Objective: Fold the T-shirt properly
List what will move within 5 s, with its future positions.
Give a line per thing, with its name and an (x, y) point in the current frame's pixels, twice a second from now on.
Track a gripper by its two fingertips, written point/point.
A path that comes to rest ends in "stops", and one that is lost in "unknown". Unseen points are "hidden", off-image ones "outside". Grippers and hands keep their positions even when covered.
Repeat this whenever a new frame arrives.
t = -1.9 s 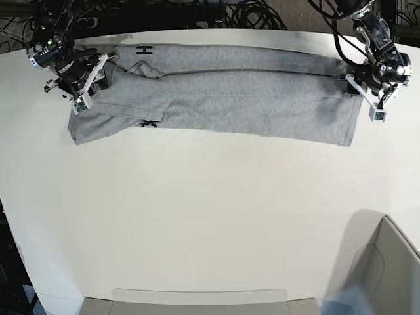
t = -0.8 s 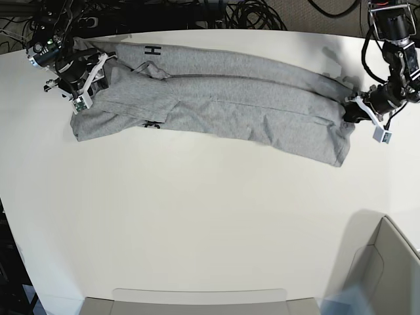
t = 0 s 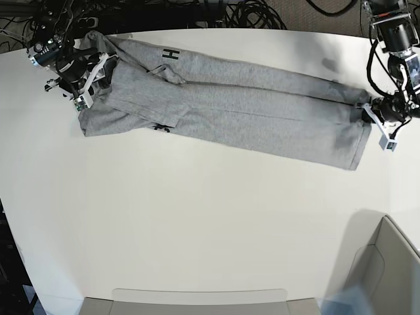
grey T-shirt with black lettering: (220, 103) (215, 102) (215, 102) (201, 100) (191, 98) stops
robot's left gripper: (361, 98)/(360, 98) (353, 101)/(352, 100) (354, 117)/(352, 115) (292, 102)/(290, 100) (254, 91)/(252, 90) (243, 93)/(241, 92) (240, 93)/(232, 85) (272, 105)/(268, 103) (280, 106)/(277, 104) (253, 104)/(250, 102) (222, 117)/(219, 115)
robot's right gripper: (104, 87)/(91, 92) (104, 88)/(91, 93) (108, 87)/(95, 92) (108, 87)/(94, 92) (108, 87)/(94, 92) (111, 87)/(97, 91) (111, 87)/(97, 91) (114, 87)/(101, 92) (114, 87)/(101, 92) (114, 87)/(101, 92) (114, 91)/(100, 96)

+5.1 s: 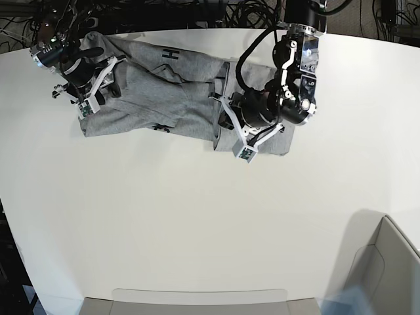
grey T-shirt with black lettering: (188, 98) (188, 98) (188, 98) (188, 98) (190, 98) (189, 102) (185, 110) (181, 117) (192, 118) (202, 117) (207, 118)
robot's left gripper: (226, 117)/(223, 115) (237, 103)/(235, 101) (237, 98)/(234, 96) (237, 99)/(234, 97) (237, 95)/(234, 94) (239, 92)/(236, 91) (272, 94)/(269, 92) (302, 95)/(299, 94) (303, 92)/(300, 91) stops
robot's right gripper: (118, 99)/(104, 104) (109, 99)/(99, 100) (108, 92)/(95, 91) (96, 94)/(83, 92) (122, 103)/(111, 101) (126, 104)/(124, 104) (87, 121)/(84, 121) (133, 142)/(130, 142) (193, 145)/(189, 144) (223, 136)/(217, 136) (241, 141)/(222, 141)

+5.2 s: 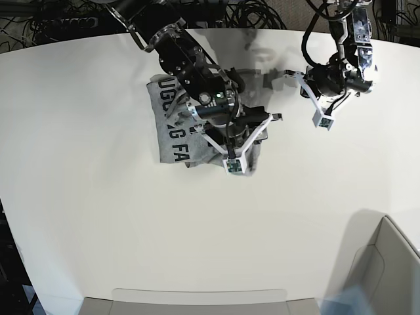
grey T-shirt with black lettering: (207, 118) (208, 118) (208, 118) (208, 117) (209, 116) (210, 115) (212, 114) (213, 115) (215, 125) (221, 137) (226, 140)
robot's left gripper: (302, 87)/(299, 86) (302, 85)/(299, 84) (302, 85)/(299, 84) (295, 83)/(292, 82) (294, 82)/(292, 81) (248, 107)/(248, 106) (257, 120)/(257, 120) (224, 93)/(224, 93) (237, 89)/(237, 88) (262, 147)/(261, 147) (241, 155)/(241, 155)
robot's right gripper: (253, 141)/(233, 142) (271, 149)/(251, 154) (159, 135)/(159, 135) (241, 93)/(240, 93) (252, 99)/(252, 99) (176, 123)/(176, 123) (170, 111)/(170, 111) (160, 157)/(160, 157) (163, 139)/(163, 139) (194, 101)/(194, 101) (122, 130)/(122, 130)

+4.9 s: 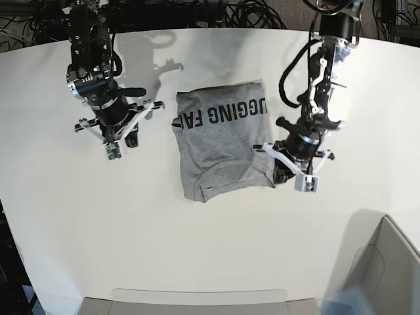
grey T-shirt with black lettering: (225, 139) (227, 141) (246, 144) (301, 149) (349, 152) (347, 147) stops
robot's left gripper: (260, 171)/(259, 171) (223, 142)/(223, 142) (231, 141)/(230, 141) (299, 133)/(299, 133) (344, 129)/(343, 129) (340, 146)/(340, 146) (352, 133)/(351, 133) (331, 56)/(331, 56) outside outside outside
robot's right gripper: (129, 143)/(129, 143) (102, 115)/(102, 115) (94, 104)/(94, 104) (97, 108)/(97, 108) (109, 107)/(108, 107) (112, 113)/(112, 113) (136, 89)/(136, 89) (148, 41)/(148, 41) outside outside outside

